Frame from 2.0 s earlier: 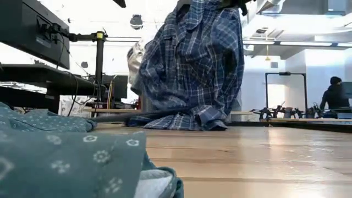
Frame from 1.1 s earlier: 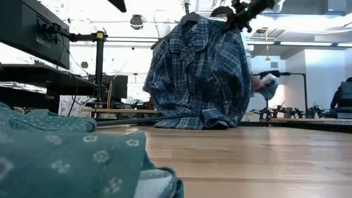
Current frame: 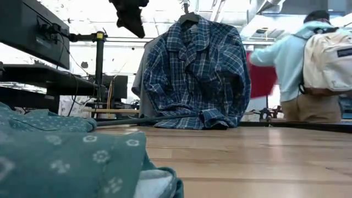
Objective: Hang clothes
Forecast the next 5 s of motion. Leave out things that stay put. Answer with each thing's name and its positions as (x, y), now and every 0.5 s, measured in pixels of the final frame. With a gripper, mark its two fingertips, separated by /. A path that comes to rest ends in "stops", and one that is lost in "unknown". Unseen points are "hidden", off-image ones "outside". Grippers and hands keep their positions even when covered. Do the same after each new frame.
green patterned shirt: (74, 155) (74, 155) (74, 155) (74, 155) (74, 155) (81, 152) (100, 148) (122, 143) stops
left gripper: (141, 38)/(145, 36) (160, 38)/(165, 35) outside outside outside outside outside outside (84, 24)/(89, 22) (114, 90)/(129, 89) (130, 117)/(145, 116)
right gripper: outside outside outside outside (153, 52)/(159, 52) (149, 97)/(156, 97) (174, 76)/(180, 77) (202, 14)/(208, 16) (183, 50)/(189, 55) (185, 68)/(192, 73) (192, 72)/(198, 76)

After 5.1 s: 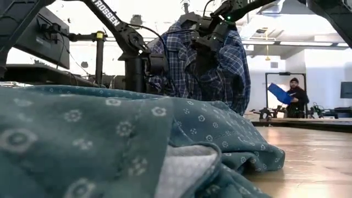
blue plaid shirt: (197, 74) (195, 74) (194, 74) (193, 74) (193, 73) (191, 68) (191, 71) (191, 73) stops
green patterned shirt: (122, 143) (119, 144) (115, 144) stops
dark gray hanger: hidden hidden hidden (142, 43) (142, 24) (139, 10) hidden hidden hidden hidden hidden
left gripper: (132, 120)/(147, 119) (128, 95)/(140, 94) (124, 69)/(133, 68) (122, 48)/(128, 47) (125, 32)/(130, 30) (134, 18)/(137, 15) outside outside outside outside outside
right gripper: (193, 72)/(199, 76) (194, 65)/(203, 70) (195, 59)/(207, 64) (191, 45)/(207, 48) (191, 23)/(206, 28) (194, 22)/(206, 25) outside outside outside outside outside

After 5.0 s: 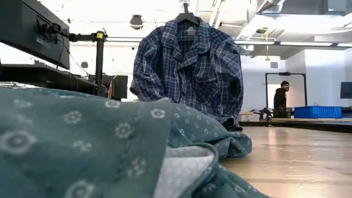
dark gray hanger: hidden hidden hidden hidden hidden (179, 16) (178, 32) (175, 45) (172, 46) (171, 48) (162, 54)
left gripper: outside outside outside outside outside (96, 21)/(109, 17) (76, 49)/(92, 46) (61, 94)/(82, 93) (65, 114)/(81, 113) (73, 105)/(82, 104) (90, 77)/(94, 75)
right gripper: outside outside outside outside outside (225, 1)/(228, 3) (221, 17)/(223, 21) (216, 30)/(219, 35) (214, 30)/(216, 36) (211, 35)/(213, 41) (198, 46)/(200, 52)

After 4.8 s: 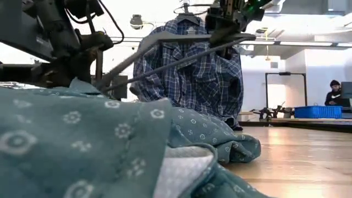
green patterned shirt: (114, 144) (105, 135) (81, 129) (74, 122) (72, 119) (65, 111) (56, 102) (53, 94) (58, 91) stops
dark gray hanger: (169, 51) (151, 59) (127, 56) (117, 48) (113, 43) (110, 33) (107, 23) (105, 16) hidden hidden hidden
left gripper: (78, 95)/(84, 93) (107, 51)/(111, 49) (117, 44)/(121, 42) (87, 22)/(92, 24) (52, 31)/(58, 30) outside outside outside outside outside outside
right gripper: (209, 40)/(211, 46) (180, 55)/(182, 61) (154, 60)/(155, 65) (148, 59)/(150, 64) (148, 58)/(150, 63) (155, 50)/(157, 57) (165, 40)/(166, 50) (153, 29)/(154, 41) (103, 27)/(110, 41) (81, 21)/(92, 38) (85, 5)/(92, 24)

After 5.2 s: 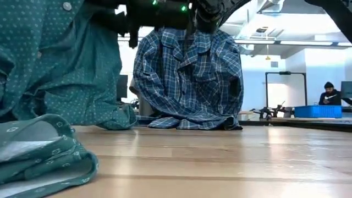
green patterned shirt: (56, 89) (54, 89) (53, 89) (53, 89) (53, 90) (54, 89) (57, 80) (59, 75) (67, 72) (73, 67) (75, 66)
dark gray hanger: hidden hidden hidden hidden hidden hidden (83, 36) (84, 34) (97, 30) (111, 21) (110, 24)
right gripper: (86, 0)/(91, 19) (98, 0)/(98, 18) (104, 0)/(102, 19) (103, 0)/(102, 10) (103, 7)/(103, 11) (110, 26)/(111, 30) (128, 52)/(130, 56) (140, 65)/(143, 68) (164, 57)/(167, 60) (182, 53)/(185, 55) (180, 42)/(183, 45)

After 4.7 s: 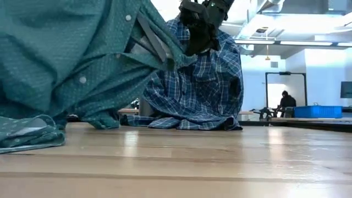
green patterned shirt: (74, 65) (76, 66) (77, 65) (77, 64) (75, 63) (74, 62) (77, 57) (79, 52) (87, 54) (95, 56) (102, 58)
dark gray hanger: (114, 15) (107, 30) (119, 18) (126, 9) hidden hidden hidden hidden hidden hidden hidden
right gripper: (185, 53)/(188, 56) (177, 35)/(180, 37) (180, 32)/(184, 35) (184, 31)/(187, 34) (186, 24)/(191, 27) (188, 11)/(195, 14) outside outside outside outside outside

